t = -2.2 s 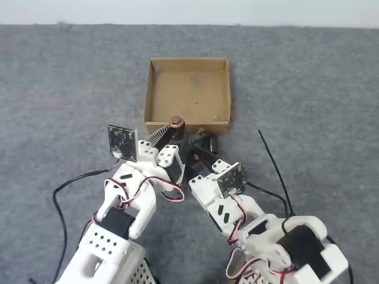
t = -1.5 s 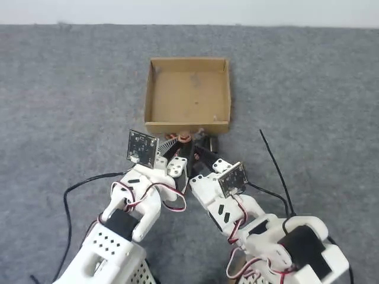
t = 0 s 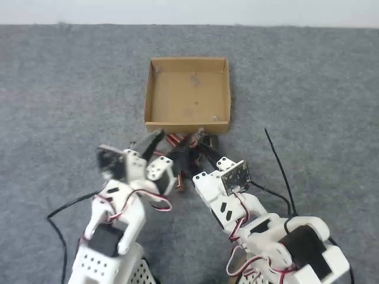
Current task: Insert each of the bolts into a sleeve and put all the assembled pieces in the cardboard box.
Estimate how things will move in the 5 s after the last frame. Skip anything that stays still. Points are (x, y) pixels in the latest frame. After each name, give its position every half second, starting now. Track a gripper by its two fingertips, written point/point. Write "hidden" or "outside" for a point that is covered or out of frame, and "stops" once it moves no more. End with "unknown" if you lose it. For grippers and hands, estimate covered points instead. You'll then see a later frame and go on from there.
copper bolt: (191, 149) (191, 149) (191, 149) (194, 147) (197, 146) (199, 134) (200, 107) (201, 80) (202, 72) (203, 93) (205, 106)
black sleeve: (191, 149) (191, 149) (191, 149) (194, 148) (197, 147) (199, 136) (200, 108) (202, 80) (203, 63) hidden hidden
left gripper: (163, 130)/(189, 136) (108, 122)/(137, 117) (89, 149)/(117, 143) (93, 156)/(112, 151) (97, 163)/(108, 160) (99, 167)/(104, 166) (97, 169)/(102, 167) (95, 170)/(101, 168) stops
right gripper: (185, 150)/(198, 144) (185, 150)/(198, 144) (185, 150)/(198, 144) (188, 149)/(201, 143) (191, 148)/(204, 142) (193, 136)/(206, 130) (194, 108)/(207, 103) (195, 80)/(208, 76) (196, 71)/(209, 68) (197, 91)/(210, 88) (199, 104)/(211, 100)

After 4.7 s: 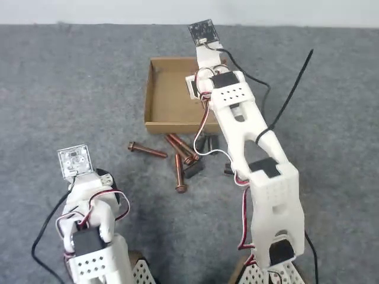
copper bolt: (204, 101) (206, 109) stops
right gripper: (198, 99)/(210, 96) (199, 106)/(211, 103) (197, 106)/(214, 102) (203, 108)/(219, 104) (217, 123)/(234, 118) (228, 150)/(241, 140) (236, 183)/(242, 166) (233, 183)/(238, 165) (232, 179)/(237, 164) (233, 171)/(237, 160) (235, 161)/(243, 151)

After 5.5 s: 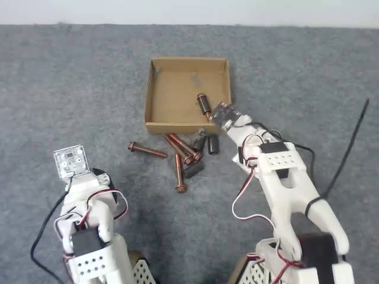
black sleeve: hidden hidden (240, 98) (240, 79) (242, 80) (243, 101) (237, 126) (224, 140) (214, 143) stops
left gripper: (91, 171)/(97, 169) (91, 171)/(97, 169) (91, 171)/(97, 169) (91, 171)/(97, 169) (91, 171)/(97, 169) (91, 171)/(97, 169) (91, 171)/(97, 169) (91, 171)/(97, 169) (91, 170)/(97, 168) (95, 163)/(101, 161) (99, 155)/(104, 154)
right gripper: (238, 150)/(248, 143) (236, 124)/(248, 119) (234, 99)/(247, 96) (234, 78)/(247, 76) (235, 79)/(248, 77) (237, 100)/(250, 98) (230, 126)/(243, 122) (217, 140)/(230, 135) (207, 144)/(220, 138) stops

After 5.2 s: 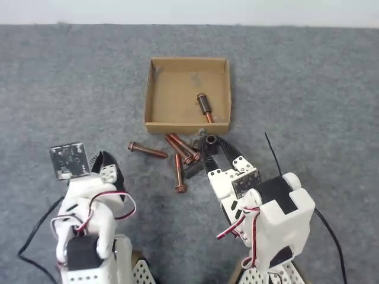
black sleeve: (211, 144) (210, 145) (208, 146) (208, 146) (208, 146) (208, 146) (208, 146) (208, 146) (206, 146) (204, 147) (193, 150)
copper bolt: (147, 150) (147, 150) (147, 150) (147, 150) (147, 150) (145, 153) (142, 155) (139, 157) hidden hidden hidden
left gripper: (100, 153)/(105, 151) (97, 147)/(108, 144) (95, 141)/(110, 136) (109, 152)/(129, 143) (123, 154)/(139, 142) (125, 153)/(139, 144) (128, 152)/(139, 146) (129, 150)/(139, 147) (128, 146)/(138, 143) (127, 143)/(138, 140) (125, 134)/(135, 131)
right gripper: (205, 144)/(218, 138) (204, 145)/(217, 139) (203, 146)/(216, 140) (203, 146)/(216, 140) (203, 146)/(216, 140) (203, 146)/(216, 140) (203, 146)/(216, 140) (202, 146)/(215, 140) (200, 147)/(213, 141) (198, 148)/(211, 142) (187, 152)/(200, 145)

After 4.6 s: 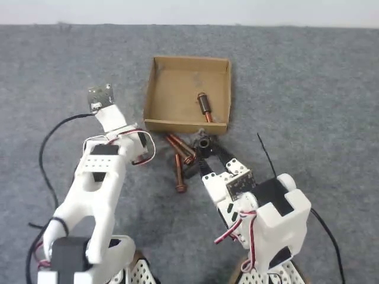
black sleeve: (204, 147) (190, 151) (176, 155) stops
copper bolt: hidden hidden (127, 125) (133, 115) (153, 120) (171, 127) (169, 127) (167, 131) (167, 136) (168, 140) (169, 146)
left gripper: (127, 142)/(137, 139) (124, 132)/(135, 129) (121, 121)/(133, 119) (126, 110)/(138, 108) (146, 115)/(158, 114) (164, 122)/(176, 123) (162, 121)/(175, 122) (160, 125)/(173, 127) (160, 130)/(173, 132) (161, 134)/(174, 136) (162, 141)/(174, 142)
right gripper: (198, 149)/(211, 143) (184, 152)/(197, 146) (171, 156)/(183, 149) stops

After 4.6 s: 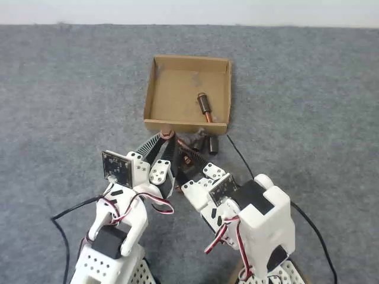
copper bolt: (168, 141) (169, 147) (170, 150) (170, 153) (169, 153) (176, 157) (176, 158) (177, 158) (177, 158) (178, 159) (179, 160)
left gripper: (161, 135)/(174, 137) (162, 142)/(174, 144) (163, 146)/(175, 147) (163, 148)/(176, 150) (162, 149)/(176, 150) (167, 151)/(187, 156) (166, 149)/(188, 153) (149, 143)/(172, 144) (111, 139)/(134, 133) (104, 150)/(121, 144) (105, 164)/(115, 161)

